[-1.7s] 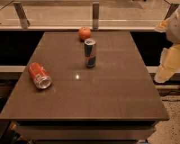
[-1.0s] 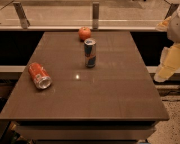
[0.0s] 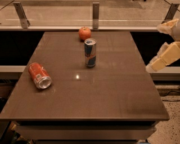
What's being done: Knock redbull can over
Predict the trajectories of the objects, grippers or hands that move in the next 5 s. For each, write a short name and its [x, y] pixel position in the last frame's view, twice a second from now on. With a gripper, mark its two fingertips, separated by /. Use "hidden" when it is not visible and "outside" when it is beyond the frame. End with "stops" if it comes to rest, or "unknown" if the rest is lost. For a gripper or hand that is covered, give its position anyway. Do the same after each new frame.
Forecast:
robot gripper with yellow fingers: [148, 69]/[158, 28] [138, 66]/[148, 29] [129, 66]/[142, 32] [121, 68]/[138, 36] [114, 68]/[133, 37] [109, 68]/[127, 37] [105, 67]/[120, 36] [101, 66]/[113, 35] [98, 64]/[108, 34] [93, 65]/[103, 36] [90, 66]/[101, 38]

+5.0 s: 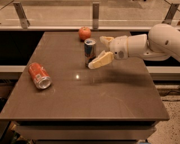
blue and silver Red Bull can: [90, 53] [90, 53] [90, 53] [90, 53] [89, 54] [88, 53] [89, 52] [90, 48] [92, 45] [93, 44] [95, 44]
robot gripper with yellow fingers: [90, 66]/[101, 38] [86, 67]/[98, 40] [82, 66]/[95, 43] [79, 63]/[89, 47] [79, 59]/[84, 50] [79, 57]/[82, 50] [80, 56]/[82, 49] [82, 53]/[83, 46] [84, 52]/[86, 45] [86, 51]/[88, 44] [89, 52]/[91, 44]

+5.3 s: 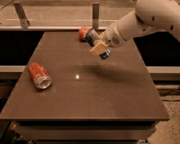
blue and silver Red Bull can: [97, 44] [99, 45] [101, 46] [103, 48] [105, 51] [104, 56] [103, 59] [101, 60] [101, 61] [101, 63] [101, 64]
robot gripper with yellow fingers: [91, 52]/[93, 45] [94, 53]/[95, 46] [97, 54]/[98, 47] [100, 56]/[101, 48] [103, 60]/[104, 51] [103, 64]/[104, 56] [102, 68]/[103, 59] [102, 69]/[102, 60] [102, 70]/[101, 61] [102, 71]/[102, 62] [102, 73]/[102, 64]

